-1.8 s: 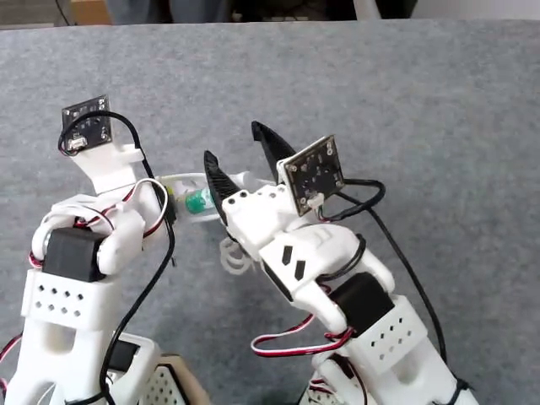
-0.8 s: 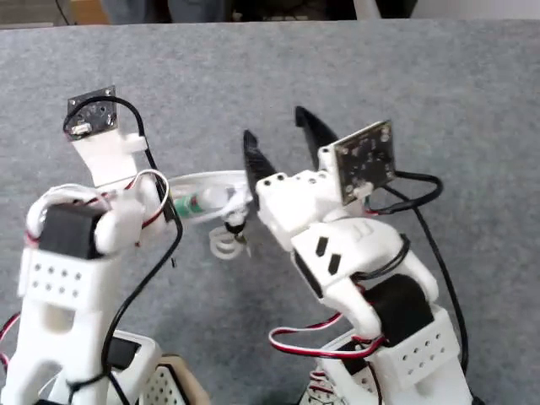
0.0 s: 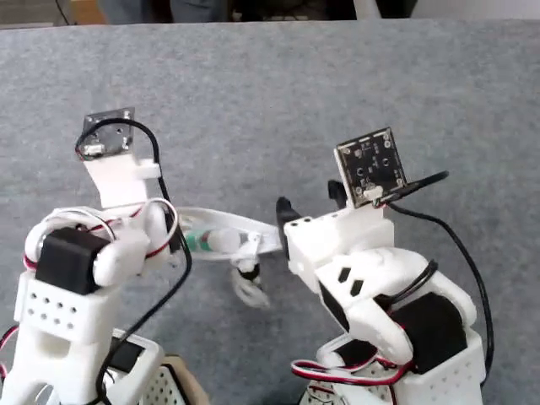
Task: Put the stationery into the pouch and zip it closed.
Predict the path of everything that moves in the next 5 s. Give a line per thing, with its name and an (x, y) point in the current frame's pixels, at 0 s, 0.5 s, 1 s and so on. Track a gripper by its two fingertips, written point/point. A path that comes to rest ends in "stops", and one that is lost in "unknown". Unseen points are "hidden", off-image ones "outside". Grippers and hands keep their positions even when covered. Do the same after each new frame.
translucent zipper pouch: (224, 236) (227, 212) (230, 188) (232, 171) (227, 168) (223, 170) (227, 173) (234, 176) (239, 179) stops
green and white glue stick: (211, 240) (213, 210) (215, 180) (216, 158) (206, 155) (194, 163) (197, 169) (202, 178) (205, 185) stops
left gripper: (170, 236)/(177, 228) (173, 204)/(181, 194) (176, 173)/(186, 160) (177, 152)/(186, 139) (169, 155)/(177, 144) (162, 165)/(169, 155) (166, 169)/(173, 159) (175, 175)/(182, 165) (182, 179)/(190, 170) stops
right gripper: (282, 199)/(332, 182) (285, 205)/(335, 189) (288, 211)/(338, 197) (290, 213)/(340, 199) (290, 211)/(339, 197) (287, 204)/(335, 189) (278, 185)/(323, 169) (259, 183)/(303, 156) (242, 187)/(282, 155) (242, 187)/(267, 166) (241, 186)/(255, 175)

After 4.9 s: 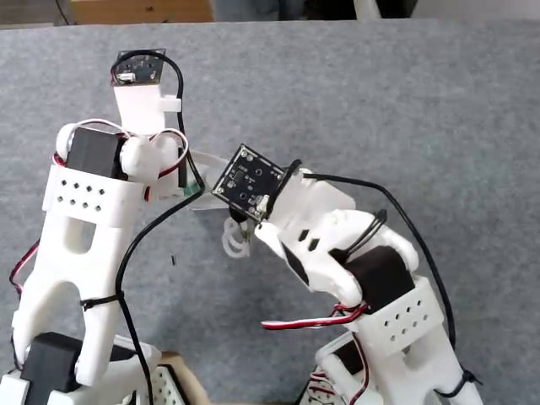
translucent zipper pouch: (238, 181) (238, 181) (236, 177) (232, 170) (233, 170) (232, 170) (232, 170) (230, 166) (226, 159) stops
green and white glue stick: (202, 186) (206, 181) (206, 175) (205, 167) (203, 167) (203, 168) (204, 167) (208, 163) (214, 154) stops
left gripper: (181, 179)/(188, 170) (180, 179)/(205, 168) (174, 177)/(208, 164) (165, 175)/(201, 160) (167, 175)/(200, 161) (169, 174)/(194, 161) (170, 173)/(186, 161) (170, 171)/(180, 159) stops
right gripper: (241, 186)/(255, 175) (241, 186)/(255, 175) (244, 184)/(256, 173) (247, 180)/(258, 170) (248, 179)/(258, 170) (248, 178)/(258, 169) (247, 177)/(258, 168) (253, 176)/(275, 153) (269, 175)/(321, 117) (238, 200)/(285, 177) (218, 181)/(260, 161)

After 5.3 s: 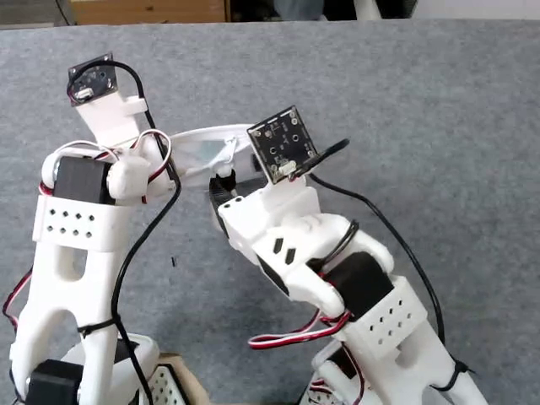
translucent zipper pouch: (224, 156) (224, 158) (224, 160) (218, 156) (218, 159) (214, 174) (202, 250) (196, 297) stops
green and white glue stick: (214, 152) (214, 154) (217, 156) hidden hidden (221, 202) (222, 242) (222, 269) (222, 270) (222, 270) hidden
blue-tipped pen: hidden hidden hidden hidden (203, 166) (199, 178) (192, 225) (189, 252) stops
left gripper: (166, 170)/(175, 159) (166, 170)/(175, 159) (165, 171)/(190, 155) (155, 174)/(200, 143) (122, 195)/(171, 153) (99, 205)/(141, 171) (91, 210)/(130, 181) (99, 211)/(141, 185) (105, 208)/(148, 181) (105, 206)/(149, 175) (101, 205)/(143, 174)
right gripper: (213, 179)/(255, 157) (208, 181)/(229, 171) (208, 181)/(231, 170) (213, 177)/(235, 168) (216, 181)/(237, 172) (229, 166)/(247, 159) (261, 145)/(272, 139) (284, 157)/(292, 152) (252, 260)/(275, 243) (201, 339)/(213, 302) (143, 302)/(171, 269)

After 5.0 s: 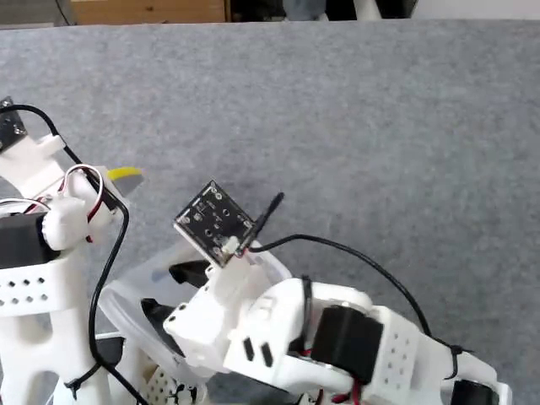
translucent zipper pouch: (197, 297) (197, 297) (197, 294) (201, 278) (207, 257) (213, 237) (216, 224) (216, 224) (216, 224) (212, 220) (202, 211)
green and white glue stick: hidden hidden (229, 268) (237, 257) hidden hidden hidden hidden hidden hidden (182, 189)
blue-tipped pen: (189, 252) (189, 252) (190, 249) (197, 234) (203, 221) (210, 208) (213, 201) (208, 202) (203, 202) (200, 200) (193, 195)
left gripper: (101, 205)/(143, 174) (101, 205)/(143, 174) (101, 205)/(143, 174) (101, 205)/(143, 174) (102, 205)/(146, 164) (103, 205)/(149, 155) (110, 206)/(153, 156) (129, 208)/(159, 173) (147, 210)/(165, 190) (155, 202)/(168, 185) (153, 183)/(164, 165)
right gripper: (143, 302)/(171, 269) (147, 322)/(175, 287) (148, 334)/(170, 309) (156, 300)/(169, 295) (174, 266)/(186, 260) (192, 232)/(204, 225) (204, 210)/(215, 202) (204, 208)/(216, 200) (205, 205)/(217, 197) (215, 205)/(238, 186) (249, 231)/(311, 177)

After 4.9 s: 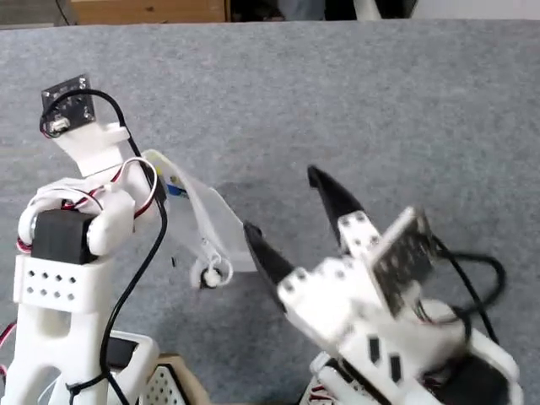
translucent zipper pouch: (202, 216) (202, 191) (211, 175) (211, 166) (211, 167) (216, 169) (221, 169) (215, 164) (209, 158) (205, 153) (207, 152)
green and white glue stick: (182, 189) hidden hidden hidden hidden hidden hidden hidden hidden (198, 157) (201, 155)
blue-tipped pen: (193, 198) (193, 181) (201, 170) (198, 154) (199, 156) (205, 161) (209, 164) (201, 159) (193, 154) (187, 150) (190, 148)
left gripper: (152, 190)/(163, 171) (158, 156)/(167, 138) (170, 132)/(179, 114) (173, 113)/(182, 94) (174, 114)/(183, 94) (182, 117)/(192, 98) (188, 120)/(198, 102) (177, 119)/(187, 103) (167, 118)/(176, 104) (159, 117)/(168, 104) (160, 116)/(170, 103)
right gripper: (246, 224)/(310, 168) (257, 259)/(315, 215) (236, 233)/(293, 195) (202, 248)/(251, 211) (200, 213)/(251, 181) (208, 197)/(238, 178) (217, 189)/(229, 181) (229, 191)/(251, 179) (241, 193)/(273, 177) (248, 196)/(289, 176) (240, 201)/(279, 180)

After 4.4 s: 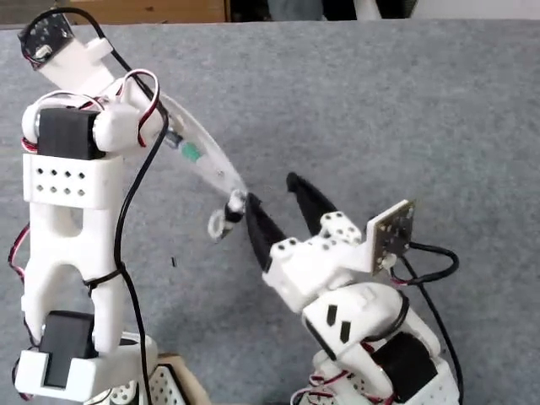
translucent zipper pouch: (204, 154) (207, 152) (209, 151) (211, 150) (211, 150) (211, 149) (214, 150) (229, 150) (245, 149) (255, 186) (329, 173)
green and white glue stick: (197, 158) (200, 156) (203, 154) (206, 152) (206, 152) (205, 152) (210, 151) (229, 162) (249, 173) (269, 216) (325, 206)
blue-tipped pen: (186, 150) (189, 148) (192, 147) (195, 145) (195, 145) (195, 145) (197, 145) (216, 143) (235, 142) hidden hidden
left gripper: (159, 117)/(168, 105) (160, 116)/(169, 103) (162, 115)/(171, 102) (163, 115)/(172, 101) (163, 115)/(172, 101) (163, 114)/(172, 101) (166, 116)/(176, 103) (167, 118)/(209, 93) (167, 120)/(242, 84) (154, 139)/(236, 88) (141, 201)/(235, 161)
right gripper: (250, 195)/(291, 175) (241, 200)/(281, 179) (233, 206)/(271, 183) (226, 210)/(263, 186) (226, 210)/(261, 189) (228, 207)/(253, 199) (240, 197)/(267, 191) (253, 189)/(280, 182) (267, 181)/(293, 173) (281, 175)/(307, 165) (355, 149)/(386, 147)

